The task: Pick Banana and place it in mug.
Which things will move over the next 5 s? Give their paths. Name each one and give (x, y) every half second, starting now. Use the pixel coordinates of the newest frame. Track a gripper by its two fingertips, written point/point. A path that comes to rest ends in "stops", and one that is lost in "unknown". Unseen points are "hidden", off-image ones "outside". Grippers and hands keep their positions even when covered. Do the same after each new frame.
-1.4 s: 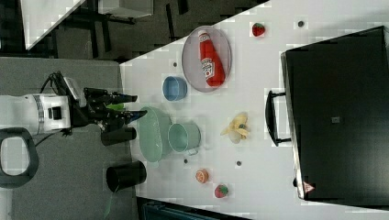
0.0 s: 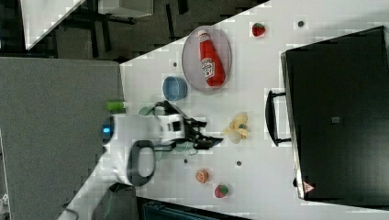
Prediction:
peeled toy banana: (237, 128) (237, 128) (237, 128) (228, 127) (192, 126) (157, 124) (140, 132) (140, 143) (153, 140) (177, 140) (183, 139)
black robot gripper: (207, 124)/(222, 140) (226, 126)/(242, 138) (231, 127)/(247, 136) (230, 131)/(236, 134) (197, 130)/(202, 133) (164, 129)/(169, 132) (147, 137)/(152, 139) (145, 148)/(150, 151) (157, 144)/(162, 146) (169, 143)/(180, 151) (160, 136)/(173, 148)

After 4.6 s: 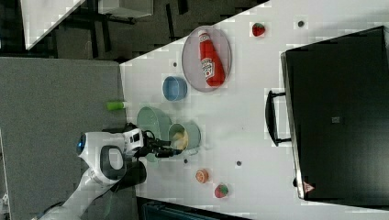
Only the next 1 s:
black robot gripper: (171, 143)/(182, 151) (157, 135)/(170, 148) (133, 124)/(146, 144)

